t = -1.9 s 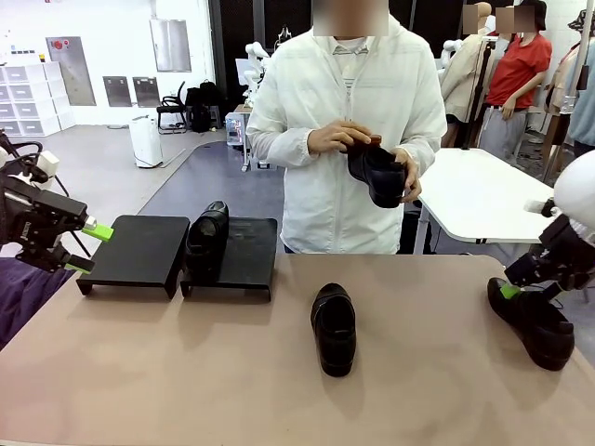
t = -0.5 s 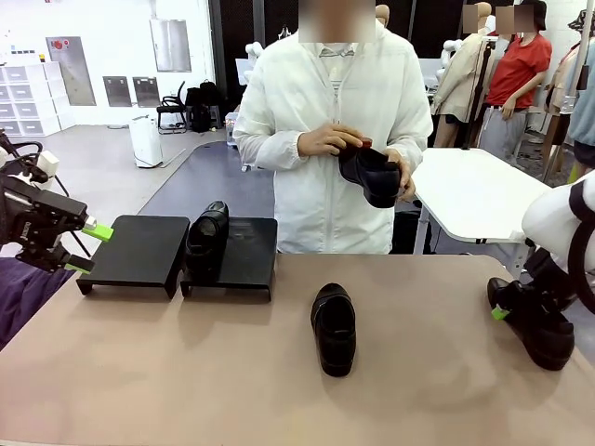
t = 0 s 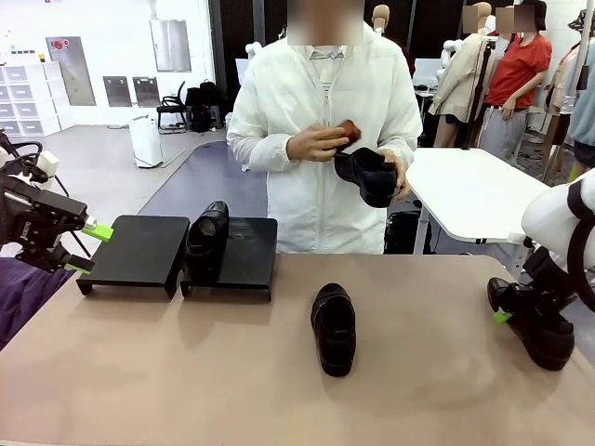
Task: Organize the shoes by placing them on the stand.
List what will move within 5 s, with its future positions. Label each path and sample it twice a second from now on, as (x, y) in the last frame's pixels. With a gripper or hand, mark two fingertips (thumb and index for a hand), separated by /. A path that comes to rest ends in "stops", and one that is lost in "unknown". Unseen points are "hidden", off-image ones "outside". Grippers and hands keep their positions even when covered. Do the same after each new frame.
black leather loafer with strap: (532, 324) (532, 324) (525, 312) (555, 297) (571, 284) (544, 282) hidden hidden (545, 280) (359, 280) (324, 293)
black leather shoe: (367, 176) (368, 175) (365, 175) (371, 186) (379, 213) (391, 291) (389, 323) (392, 328) stops
red-brown shoe brush: (342, 136) (318, 142) (320, 141) (322, 141) (325, 142) (329, 149) (328, 153) (328, 160) (322, 183) hidden hidden
hand on the left: (328, 128)/(346, 131) (310, 147)/(330, 150) (315, 142)/(333, 147) (318, 142)/(335, 147) (322, 143)/(337, 149) (324, 150)/(341, 158) (322, 153)/(340, 162) (322, 160)/(340, 169) (313, 196)/(324, 204) (285, 254)/(282, 264) outside
hand on the right: (385, 161)/(397, 187) (386, 160)/(397, 188) (383, 161)/(393, 187) (389, 173)/(399, 200) (398, 203)/(407, 231) (413, 290)/(422, 321) (410, 320)/(420, 349) (409, 291)/(415, 316) (395, 245)/(388, 257) outside outside
robot's right gripper: (527, 321)/(499, 319) (521, 321)/(511, 320) (520, 305)/(519, 305) (556, 272)/(555, 272) (582, 278)/(580, 278) (543, 266)/(541, 266) outside outside (534, 240)/(533, 239) (340, 260)/(338, 259) (263, 296)/(262, 295)

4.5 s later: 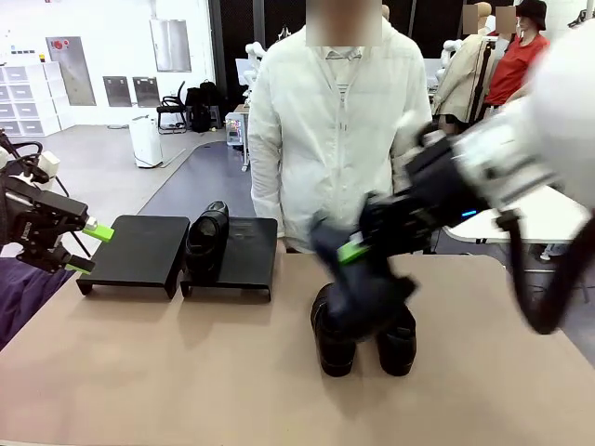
black leather loafer with strap: (359, 280) (324, 293) (290, 306) (278, 322) (281, 339) (280, 348) (277, 353) (274, 357) stops
hand on the left: (285, 254)/(282, 264) outside outside outside outside outside outside (300, 254)/(295, 266) (295, 253)/(290, 265) (287, 253)/(282, 265) (285, 253)/(281, 266)
robot's right gripper: (340, 260)/(338, 259) (263, 296)/(262, 295) (263, 295)/(261, 294) (264, 321)/(262, 321) (267, 339)/(265, 339) (267, 339)/(256, 337) (274, 339)/(241, 331) (338, 322)/(297, 304) (493, 304)/(468, 262) (540, 316)/(527, 270) (532, 311)/(515, 265)

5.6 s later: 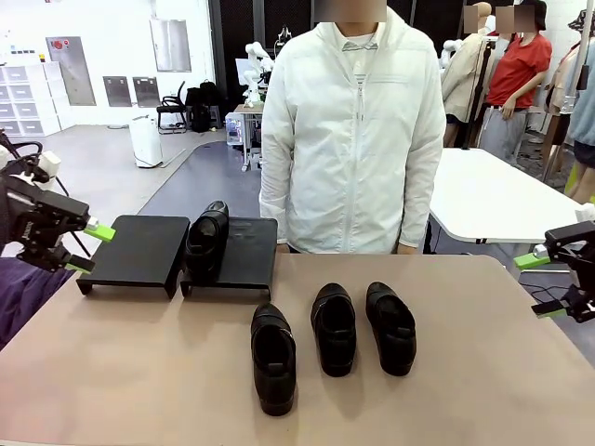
black leather loafer with strap: (273, 359) (273, 359) (273, 359) (273, 359) (273, 359) (273, 359) (273, 359) (274, 359) (275, 358) (252, 327) (241, 310)
robot's left gripper: (112, 238)/(95, 265) (259, 293)/(215, 305) (267, 316)/(220, 318) (271, 346)/(222, 348) (278, 359)/(229, 364) (282, 350)/(237, 361) (271, 351)/(240, 359) (258, 355)/(250, 357) (257, 353)/(255, 353) (242, 311)/(239, 311) (223, 299)/(221, 299)

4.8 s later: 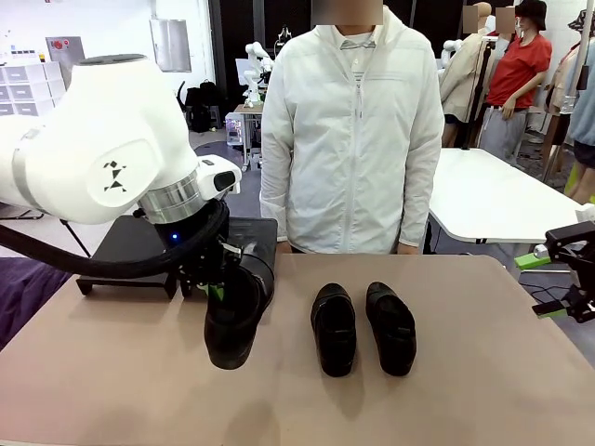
black leather loafer with strap: (238, 308) (244, 313) (245, 247) (252, 234) (256, 229) (255, 233) (253, 238) (252, 243) stops
robot's left gripper: (220, 294)/(218, 294) (226, 299)/(223, 299) (227, 241)/(225, 241) (239, 227)/(237, 227) (241, 233)/(240, 233) (236, 235)/(234, 235) (238, 234)/(237, 234) (245, 231)/(230, 233) (256, 220)/(224, 225) (241, 172)/(205, 176) (174, 223)/(146, 229)

